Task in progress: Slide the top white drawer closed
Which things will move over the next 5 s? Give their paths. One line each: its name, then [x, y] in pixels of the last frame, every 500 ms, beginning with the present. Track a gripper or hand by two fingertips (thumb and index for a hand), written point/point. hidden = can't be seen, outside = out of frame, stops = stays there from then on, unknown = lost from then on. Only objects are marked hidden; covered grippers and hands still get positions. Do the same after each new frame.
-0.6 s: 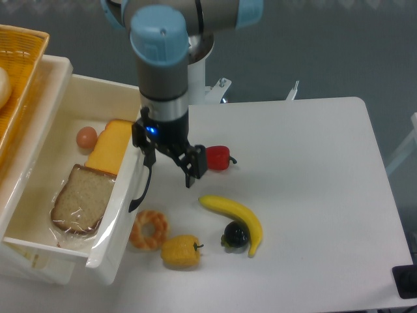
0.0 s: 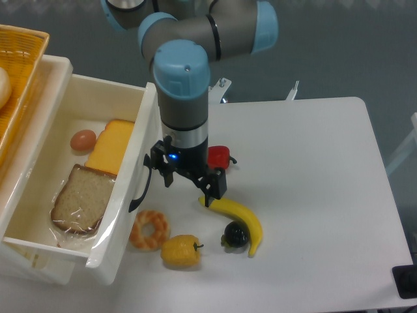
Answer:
top white drawer with black handle: [89, 175] [89, 175] [89, 175] [89, 175] [89, 175] [89, 175] [89, 175] [82, 173] [76, 172] [69, 171] [59, 169]
brown egg: [83, 140] [83, 140] [83, 140] [83, 142] [83, 142] [83, 142] [83, 141] [77, 140] [70, 138] [63, 137] [53, 135]
orange cheese slice: [111, 147] [111, 147] [111, 147] [111, 147] [111, 147] [111, 147] [111, 147] [103, 146] [96, 145] [89, 143] [77, 141]
wrapped bread slice: [83, 200] [83, 200] [83, 200] [83, 200] [83, 200] [83, 200] [82, 199] [74, 198] [66, 197] [59, 195] [47, 193]
gripper: [206, 203]/[169, 185] [227, 208]/[190, 192] [234, 207]/[197, 193] [221, 211]/[184, 201] [209, 215]/[172, 207] [201, 216]/[163, 208] [195, 216]/[157, 207] [188, 216]/[151, 206] [179, 216]/[142, 205] [171, 216]/[134, 203] [158, 215]/[121, 201]

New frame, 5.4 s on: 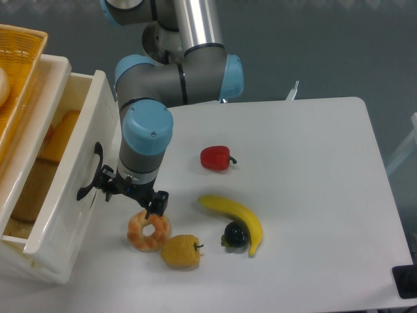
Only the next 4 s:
top white drawer with black handle: [47, 166] [38, 164] [32, 163] stops
orange cheese slice: [63, 138] [51, 136] hidden hidden hidden hidden hidden hidden hidden
wrapped bread slice: [33, 190] [23, 188] hidden hidden hidden hidden hidden hidden hidden
human hand: outside outside outside outside outside outside outside [53, 306]/[63, 293] [60, 198]/[57, 168]
gripper: [146, 214]/[110, 198] [134, 214]/[99, 195] [127, 213]/[92, 194] [123, 213]/[89, 194] [123, 213]/[88, 194] [123, 213]/[89, 194] [143, 219]/[108, 200] [209, 212]/[176, 188] [274, 179]/[241, 156]

